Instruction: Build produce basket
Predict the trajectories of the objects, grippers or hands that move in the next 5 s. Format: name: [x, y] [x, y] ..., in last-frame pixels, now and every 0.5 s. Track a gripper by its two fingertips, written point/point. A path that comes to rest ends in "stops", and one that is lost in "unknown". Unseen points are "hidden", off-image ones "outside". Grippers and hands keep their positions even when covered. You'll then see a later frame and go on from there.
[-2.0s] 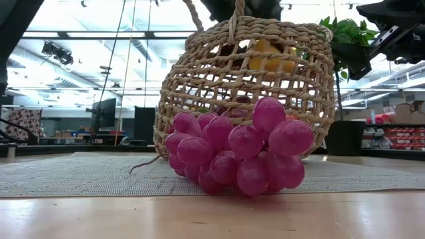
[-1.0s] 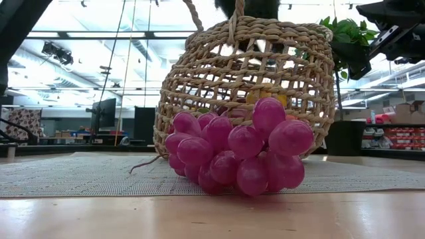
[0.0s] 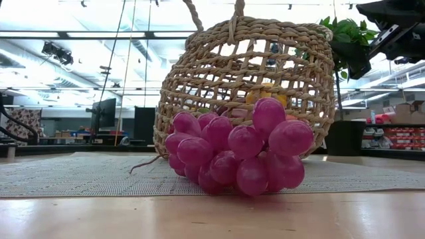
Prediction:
round orange fruit: hidden hidden hidden hidden hidden [3, 80] [107, 27] hidden hidden hidden hidden
robot's left gripper: outside [34, 34]/[20, 26] outside outside outside outside [106, 21]/[105, 5] outside outside outside outside

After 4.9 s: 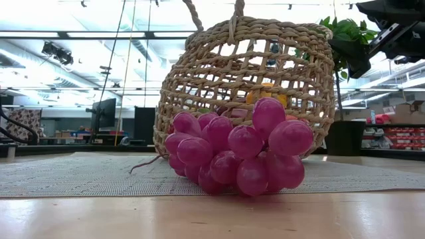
round orange fruit: hidden [225, 0] [224, 4] [227, 2] hidden hidden [238, 29] [240, 36] [260, 46] [269, 47] [270, 47]
robot's left gripper: outside outside [216, 7]/outside [221, 4]/outside outside outside [221, 9]/[248, 3] [232, 33]/[256, 37] [248, 36]/[269, 42] [275, 36]/[291, 39] [276, 35]/[291, 38]

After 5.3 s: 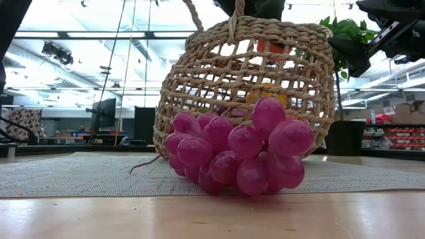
round orange fruit: [270, 47] [268, 60] [262, 72] [274, 100] [283, 118] stops
bunch of purple grapes: [239, 149] [239, 149] [239, 149] [239, 149] [239, 149] [239, 149] [236, 148] [234, 149] [250, 146] [277, 139] [333, 44]
robot's left gripper: [275, 36]/[290, 39] [271, 50]/[287, 49] [260, 67]/[273, 65] [271, 11]/outside outside [313, 38]/outside [250, 133]/[198, 153] [236, 149]/[185, 171] [230, 151]/[202, 164] [244, 150]/[225, 161] [313, 96]/[309, 98]

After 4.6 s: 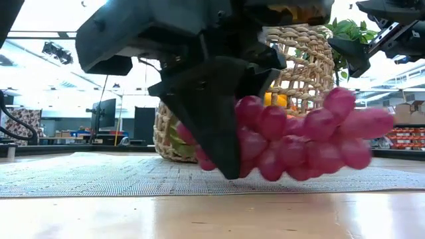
bunch of purple grapes: [282, 138] [345, 20] hidden [269, 0] [255, 54] [247, 82] [244, 89] stops
robot's left gripper: [252, 149]/[234, 160] [336, 60]/[339, 55] outside outside [254, 63]/[261, 62] [252, 43]/[264, 42] outside [147, 28]/[152, 19] [120, 38]/[122, 24] [114, 42]/[113, 30] [114, 51]/[112, 44]

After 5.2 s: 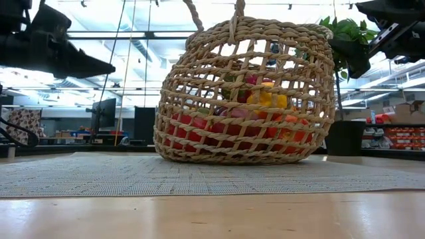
robot's left gripper: [114, 58]/[111, 55] [113, 57]/[109, 55] [111, 53]/[103, 50] [108, 66]/[102, 52] stops
robot's right gripper: [355, 8]/[327, 42] [359, 62]/[332, 86] [361, 68]/[334, 91] stops

